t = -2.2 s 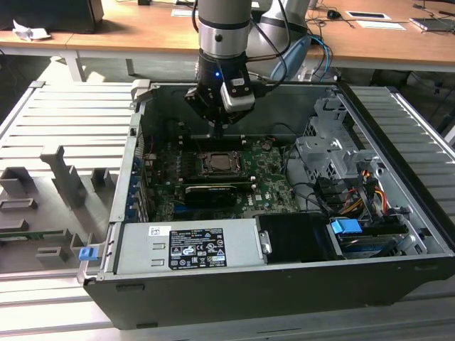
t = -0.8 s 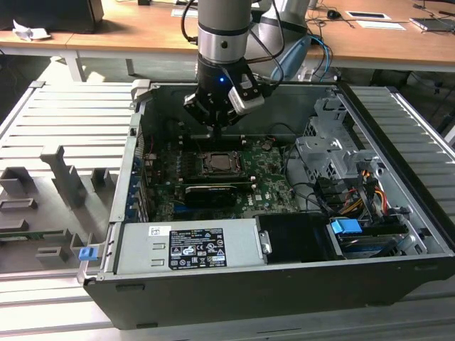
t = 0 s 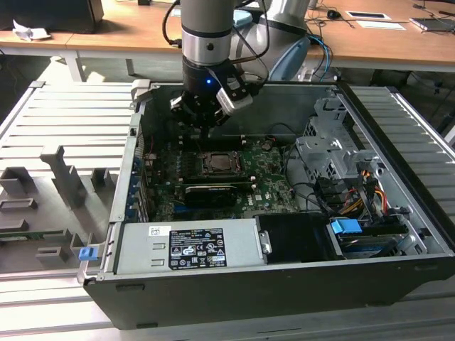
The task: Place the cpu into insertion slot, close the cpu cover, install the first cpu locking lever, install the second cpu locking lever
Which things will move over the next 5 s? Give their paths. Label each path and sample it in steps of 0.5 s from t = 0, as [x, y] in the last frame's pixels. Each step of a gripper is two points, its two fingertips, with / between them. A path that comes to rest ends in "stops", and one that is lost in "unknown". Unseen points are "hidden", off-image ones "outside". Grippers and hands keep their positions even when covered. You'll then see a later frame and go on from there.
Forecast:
metal CPU locking lever: [198, 146] [198, 146] [198, 146] [198, 146] [198, 146] [203, 146] [208, 146] [214, 146] [217, 147] stops
gripper: [204, 144]/[204, 144] [193, 144]/[193, 144] [184, 144]/[183, 144] [183, 139]/[183, 139] [187, 138]/[187, 138] [201, 139]/[201, 139] [213, 141]/[213, 141] [215, 143]/[215, 143] [216, 145]/[216, 145] [218, 145]/[218, 145] [222, 146]/[222, 146]

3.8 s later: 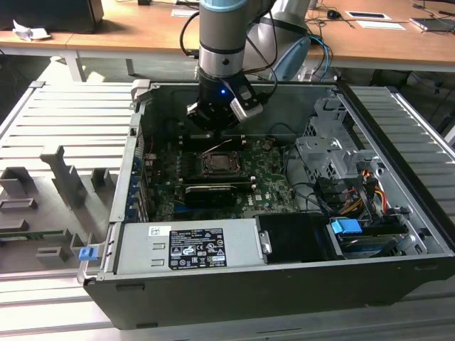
gripper: [216, 144]/[215, 144] [218, 145]/[218, 145] [221, 146]/[220, 146] [224, 147]/[223, 147] [225, 148]/[225, 148] stops

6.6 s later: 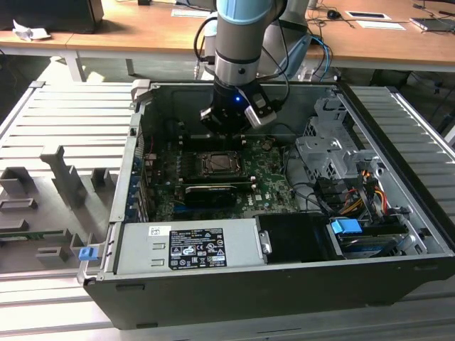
gripper: [227, 147]/[227, 147] [227, 148]/[227, 148] [227, 149]/[227, 149] [228, 143]/[228, 143] [229, 138]/[229, 138] [230, 144]/[229, 144] [230, 147]/[229, 147] [230, 154]/[230, 154] [232, 165]/[231, 165] [229, 167]/[228, 167] [221, 168]/[220, 168]

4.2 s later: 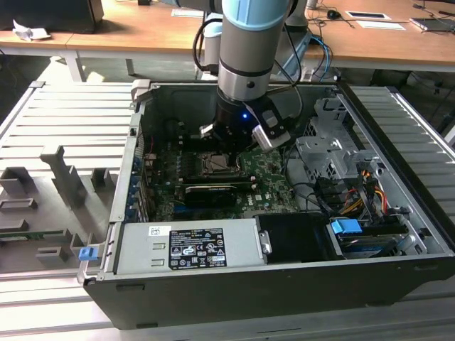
metal CPU locking lever: [240, 164] [236, 165] [232, 166] [228, 167] [224, 169] [222, 171] [221, 172] [221, 173] stops
gripper: [231, 167]/[231, 167] [226, 168]/[226, 168] [218, 169]/[218, 169] [215, 171]/[215, 171] [209, 174]/[209, 174] [208, 175]/[207, 175] [205, 177]/[205, 177] stops

